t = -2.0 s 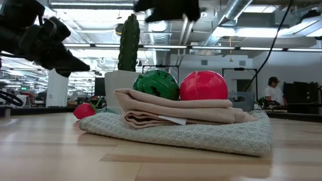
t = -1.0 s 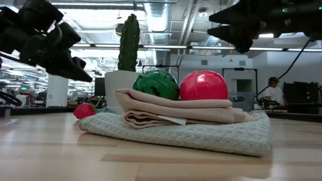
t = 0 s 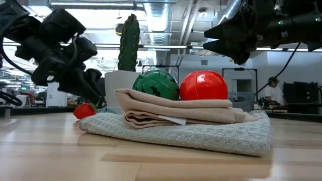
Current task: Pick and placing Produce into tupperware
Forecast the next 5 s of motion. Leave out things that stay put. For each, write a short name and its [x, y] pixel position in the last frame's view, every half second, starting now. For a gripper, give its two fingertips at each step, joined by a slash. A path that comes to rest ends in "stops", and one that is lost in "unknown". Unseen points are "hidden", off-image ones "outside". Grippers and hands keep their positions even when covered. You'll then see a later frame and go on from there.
red toy strawberry: [85, 111] [85, 111] [88, 111] [114, 100] hidden hidden hidden hidden hidden hidden hidden
small dark toy berry: hidden hidden hidden hidden hidden [30, 121] hidden [8, 115] [23, 117] [32, 118] [42, 119]
cactus in white pot: [126, 69] [126, 69] [126, 69] [126, 69] [126, 69] [126, 69] [126, 69] [130, 70] [133, 70] stops
robot's left gripper: [103, 100]/[99, 101] [105, 101]/[101, 101] [101, 102]/[101, 102] [114, 86]/[114, 86] [139, 48]/[139, 48] [138, 53]/[138, 53] [137, 65]/[135, 64] [147, 84]/[146, 87] [157, 87]/[156, 88] [131, 65]/[128, 61] [73, 85]/[65, 82]

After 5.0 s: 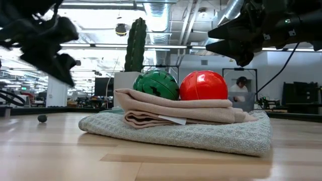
small dark toy berry: [42, 119] [41, 119] [40, 119] [39, 119] [39, 119] [41, 118] [60, 108] [95, 79] [126, 40] [143, 16] [176, 23]
robot's left gripper: [73, 85]/[65, 82] [48, 98]/[35, 95] [48, 103]/[36, 101] [45, 112]/[32, 112] [44, 120]/[29, 121] [44, 120]/[36, 121] [55, 112]/[53, 112] [104, 75]/[103, 75] [135, 36]/[135, 35] [143, 14]/[142, 13] [177, 22]/[177, 21]
robot's right gripper: [208, 35]/[206, 48] [208, 35]/[206, 47] [208, 34]/[206, 47] [208, 34]/[206, 47] [208, 34]/[206, 47] [208, 34]/[206, 47] [208, 34]/[206, 47] [207, 32]/[206, 45] [205, 25]/[206, 38] [203, 20]/[205, 34] [204, 15]/[204, 31]

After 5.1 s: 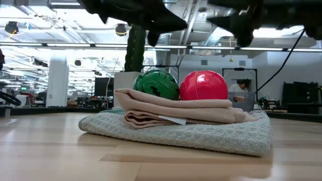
small dark toy berry: [184, 25] [203, 48] [207, 58] [210, 68] hidden hidden hidden hidden hidden hidden hidden
robot's left gripper: [183, 26]/[184, 25] [203, 48]/[204, 47] [213, 60]/[214, 59] [209, 69]/[211, 67] [205, 72]/[209, 67] [220, 23]/[222, 17] outside outside [106, 8]/[104, 5] [85, 7]/[81, 5] [93, 18]/[90, 17]
robot's right gripper: [208, 2]/[207, 19] outside outside outside outside outside outside outside/[229, 17] [199, 36]/[203, 41] [196, 52]/[199, 55] [190, 74]/[193, 74]

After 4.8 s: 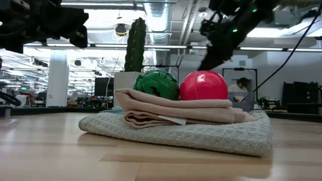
robot's right gripper: [197, 72]/[199, 73] [192, 86]/[191, 83] [191, 90]/[190, 87] [186, 97]/[186, 94] [188, 109]/[187, 105] [187, 108]/[186, 105] [186, 108]/[186, 106] [182, 103]/[182, 103] [183, 102]/[185, 101] [181, 102]/[189, 104] [181, 100]/[190, 103]

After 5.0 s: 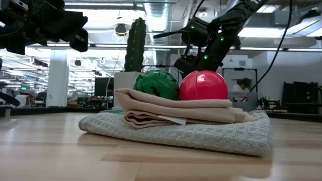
robot's right gripper: [181, 100]/[190, 103] [180, 98]/[190, 102] [188, 97]/[200, 100] [192, 98]/[205, 100] [195, 98]/[208, 99] [192, 102]/[203, 102] [187, 101]/[198, 100] [187, 110]/[197, 108] [186, 113]/[192, 112] [184, 105]/[184, 105] [185, 92]/[185, 92]

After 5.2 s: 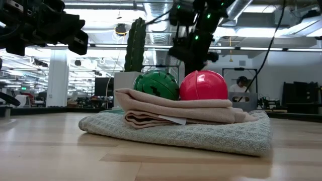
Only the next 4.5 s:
robot's left gripper: [85, 21]/[81, 19] [88, 23]/[85, 21] [89, 22]/[86, 20] [89, 23]/[86, 20] [89, 24]/[86, 22] [92, 24]/[89, 21] [90, 20]/[87, 18] stops
robot's right gripper: [187, 81]/[187, 81] [206, 67]/[206, 67] [212, 77]/[214, 78] [208, 75]/[211, 77] [221, 64]/[223, 65] [231, 98]/[245, 99] [217, 114]/[235, 114] [222, 113]/[236, 112] [227, 115]/[239, 114] [228, 117]/[239, 117]

